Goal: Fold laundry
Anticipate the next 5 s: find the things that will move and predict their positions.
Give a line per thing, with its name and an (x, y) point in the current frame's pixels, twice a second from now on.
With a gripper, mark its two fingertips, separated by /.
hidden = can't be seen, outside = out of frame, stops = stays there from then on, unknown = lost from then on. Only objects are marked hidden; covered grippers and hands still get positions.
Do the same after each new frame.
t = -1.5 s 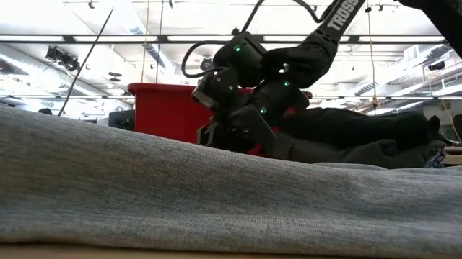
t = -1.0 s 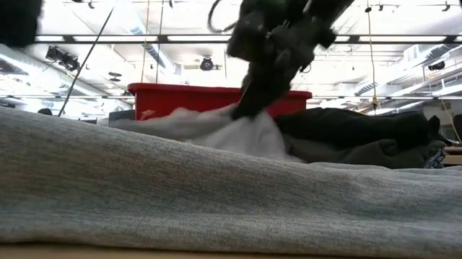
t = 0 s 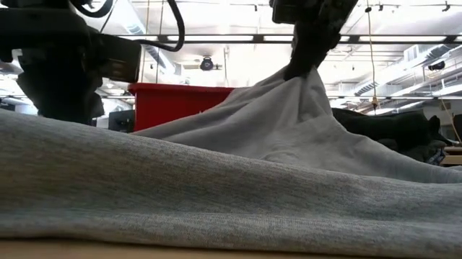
gray t-shirt: (231, 173) (245, 141) (259, 108) (266, 81) (248, 70) (244, 62) (244, 55) (249, 50) (255, 40) (242, 65) (232, 106)
robot's left gripper: (88, 161)/(84, 156) (96, 110)/(96, 110) (143, 25)/(143, 25) outside outside outside outside outside outside outside outside
robot's right gripper: (288, 81)/(288, 81) (318, 49)/(318, 49) outside outside outside outside outside outside outside outside outside

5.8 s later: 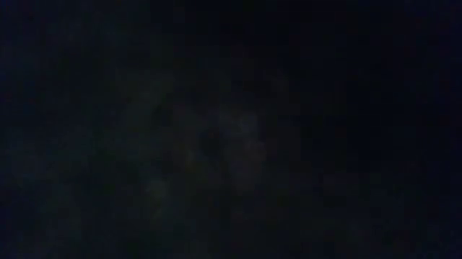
gray t-shirt: (231, 115) (235, 108) (248, 92) (245, 71) (238, 56) (235, 63) (231, 82) (232, 107) (237, 134) (242, 168) (242, 168)
robot's left gripper: outside outside outside outside outside outside outside outside (133, 66)/(133, 65) (99, 100)/(99, 98) (101, 82)/(88, 65)
robot's right gripper: outside outside outside outside outside outside outside outside (316, 73)/(316, 73) (328, 91)/(330, 96) (322, 60)/(315, 73)

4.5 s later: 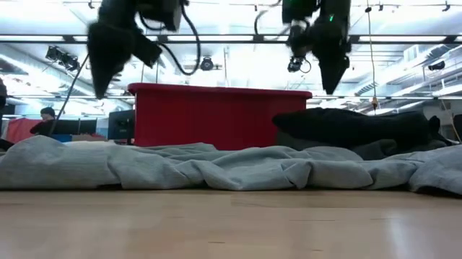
gray t-shirt: (242, 168) (242, 168) (242, 168) (242, 168) (242, 168) (242, 169) (238, 132) (235, 95) (217, 72) (223, 64) (227, 62)
robot's left gripper: (99, 100)/(99, 98) (101, 82)/(88, 65) (93, 106)/(64, 90) (86, 134)/(55, 127) (85, 154)/(61, 150) (69, 195)/(59, 197) (23, 180)/(21, 180) (51, 11)/(50, 10) outside outside outside
robot's right gripper: (328, 91)/(330, 96) (322, 60)/(315, 73) (336, 83)/(319, 90) (340, 144)/(324, 140) (333, 141)/(321, 138) (358, 168)/(344, 164) (406, 193)/(405, 192) (411, 17)/(411, 17) outside outside outside

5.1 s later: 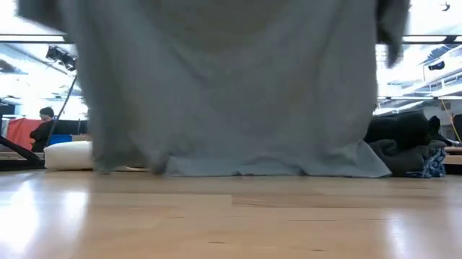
gray t-shirt: (227, 61) (230, 103) (232, 140) (233, 175) (235, 203) (241, 193) (238, 151) (235, 139) (237, 148) (240, 161) (242, 170)
robot's left gripper: outside outside outside outside outside outside outside (17, 71)/(17, 71) (94, 106)/(93, 106) (105, 121)/(102, 121) (121, 110)/(136, 99)
robot's right gripper: outside outside outside outside outside outside outside (425, 82)/(425, 82) (367, 106)/(367, 106) (379, 135)/(379, 135) (316, 96)/(314, 110)

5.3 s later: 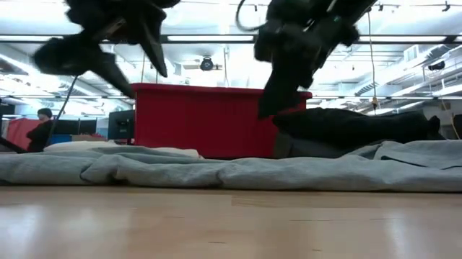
gray t-shirt: (242, 170) (248, 170) (254, 170) (267, 176) (276, 183) (278, 186) (278, 185) (278, 185) (278, 185) (292, 175) (259, 135)
robot's left gripper: (136, 99)/(166, 78) (38, 191)/(77, 183) outside/(23, 164) (1, 171)/(44, 155) outside/(44, 141) (130, 163)/(179, 125) (177, 212)/(231, 172) (188, 207)/(223, 183) (194, 201)/(208, 193) (236, 156)/(237, 155) (234, 21)/(235, 20)
robot's right gripper: (259, 105)/(259, 117) (292, 177)/(289, 175) (341, 110)/(334, 116) (428, 182)/(414, 184) (331, 58)/(317, 91) (268, 100)/(271, 118) (277, 133)/(278, 149) (273, 151)/(273, 170) (249, 181)/(250, 192) (258, 146)/(258, 147) (257, 47)/(257, 49)

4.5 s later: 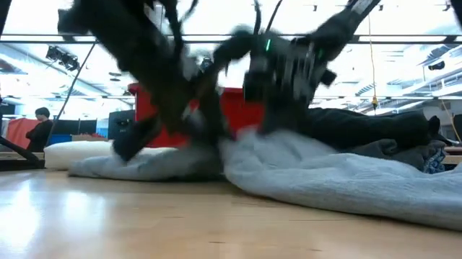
gray t-shirt: (292, 175) (259, 135) (237, 106) (235, 93) (289, 113) (285, 141) (289, 153) (289, 153) (289, 154) (298, 156) (329, 156)
robot's left gripper: (236, 156)/(237, 155) (234, 21)/(235, 20) outside outside outside (197, 78)/(200, 77) (139, 126)/(171, 118) (195, 111)/(235, 82) (196, 154)/(243, 112) (211, 189)/(261, 146) (236, 189)/(281, 143)
robot's right gripper: (258, 146)/(258, 147) (257, 47)/(257, 49) (253, 10)/(253, 11) (293, 10)/(292, 12) (374, 18)/(373, 20) (300, 98)/(300, 99) (287, 107)/(289, 123) (322, 102)/(329, 131) (325, 101)/(331, 134) (322, 95)/(332, 128) (357, 125)/(371, 149)

